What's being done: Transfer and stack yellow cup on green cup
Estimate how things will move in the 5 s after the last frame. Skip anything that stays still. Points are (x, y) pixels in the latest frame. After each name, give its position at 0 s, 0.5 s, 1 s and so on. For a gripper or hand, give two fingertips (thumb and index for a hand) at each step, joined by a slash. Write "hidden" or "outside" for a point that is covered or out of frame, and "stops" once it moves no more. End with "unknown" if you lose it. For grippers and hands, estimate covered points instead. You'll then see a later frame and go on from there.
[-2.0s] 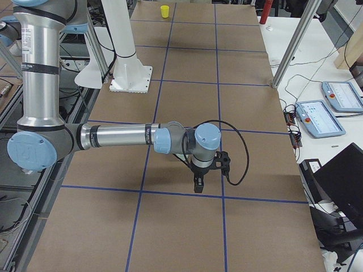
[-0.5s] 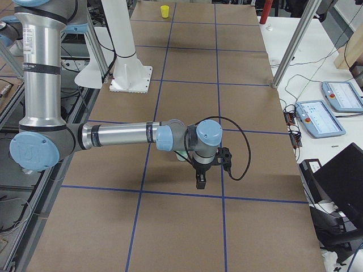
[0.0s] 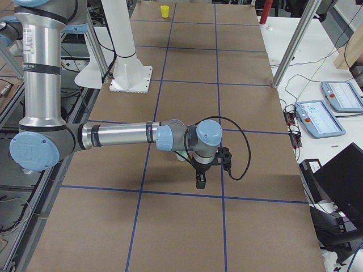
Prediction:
robot's left gripper: outside (200, 3)/(203, 7) (197, 9)/(204, 13) (186, 9)/(195, 13) (172, 9)/(182, 11) (163, 12)/(172, 13) (160, 13)/(169, 13) (159, 14)/(168, 15) stops
robot's right gripper: (197, 167)/(199, 186) (197, 167)/(199, 185) (197, 165)/(200, 184) (197, 161)/(200, 179) (197, 157)/(201, 175) (197, 156)/(202, 174) (197, 155)/(201, 173) (197, 155)/(201, 173) (197, 155)/(201, 172) (196, 154)/(200, 171) (195, 152)/(200, 169)

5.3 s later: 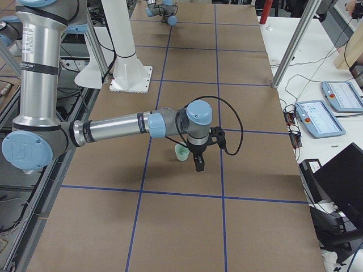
yellow cup: hidden hidden hidden hidden (204, 14) (215, 22) (219, 26) (214, 34) (208, 41) (202, 46) (197, 50)
robot's left gripper: (160, 15)/(166, 15) (159, 10)/(166, 10) (166, 9)/(172, 11) (182, 12)/(188, 15) (200, 19)/(205, 23) (212, 28)/(215, 33) (219, 30)/(218, 35) (215, 40)/(212, 45) (209, 47)/(203, 50) (205, 51)/(198, 54) (202, 54)/(194, 57)
robot's right gripper: (194, 152)/(198, 169) (193, 152)/(197, 169) (192, 152)/(196, 169) (193, 151)/(197, 169) (199, 148)/(204, 165) (202, 146)/(208, 164) (203, 146)/(209, 163) (205, 142)/(212, 158) (211, 123)/(219, 138) (208, 102)/(214, 117) (202, 80)/(206, 94)

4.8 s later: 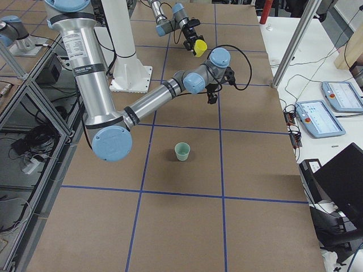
yellow cup: (199, 48) (194, 52) (189, 55) (186, 57) hidden hidden hidden hidden hidden hidden hidden
robot's left gripper: (203, 53)/(196, 55) (200, 55)/(192, 58) (193, 59)/(185, 61) (191, 59)/(182, 61) (190, 59)/(181, 62) (189, 59)/(180, 62) (189, 60)/(180, 62) (189, 59)/(180, 62) (190, 59)/(179, 62) (190, 58)/(177, 61) (190, 55)/(177, 58)
robot's right gripper: (205, 90)/(210, 105) (200, 70)/(203, 84) (195, 59)/(197, 73) (191, 54)/(192, 68) (186, 53)/(188, 67) (185, 54)/(186, 67) (183, 56)/(185, 66) (183, 59)/(184, 63) (185, 60)/(185, 61) (186, 59)/(186, 60) (196, 66)/(196, 67)

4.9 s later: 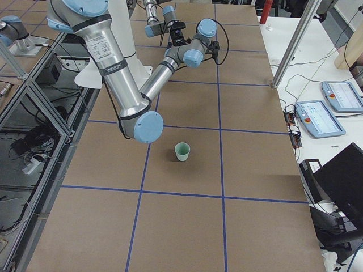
yellow cup: hidden hidden hidden (182, 138) (183, 142) (184, 147) (184, 148) (184, 148) (184, 148) stops
person's hand: outside outside outside outside outside outside outside outside (81, 66)/(79, 70) (88, 57)/(89, 60) (86, 60)/(87, 64)
robot's right gripper: (193, 62)/(193, 63) (200, 96)/(199, 97) (187, 127)/(186, 128) (177, 140)/(177, 141) (177, 146)/(177, 146) (180, 147)/(179, 148) (181, 147)/(181, 148) (181, 147)/(180, 148) (180, 147)/(179, 148) (180, 147)/(179, 149) (185, 142)/(177, 151)

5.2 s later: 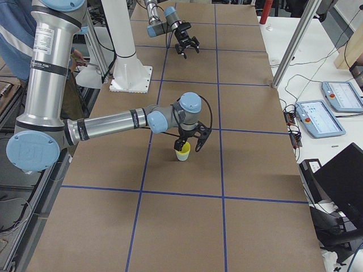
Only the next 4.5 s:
person's hand: (86, 61)/(86, 65) (79, 69)/(78, 75) (80, 72)/(79, 78) (84, 68)/(81, 74) (88, 61)/(85, 67) (90, 63)/(87, 67) (92, 56)/(91, 60) (88, 56)/(89, 60) (81, 69)/(82, 74) (76, 79)/(78, 84)
robot's left gripper: (197, 54)/(185, 59) (217, 45)/(209, 53) (221, 30)/(217, 38) (215, 10)/(214, 15) (207, 0)/(206, 5) stops
robot's right gripper: (189, 138)/(179, 150) (202, 133)/(195, 147) (213, 135)/(209, 151) (217, 147)/(216, 164) (215, 153)/(216, 171) (214, 155)/(215, 173) (211, 155)/(213, 173) (211, 155)/(212, 173) (209, 157)/(210, 175) (208, 159)/(208, 177)

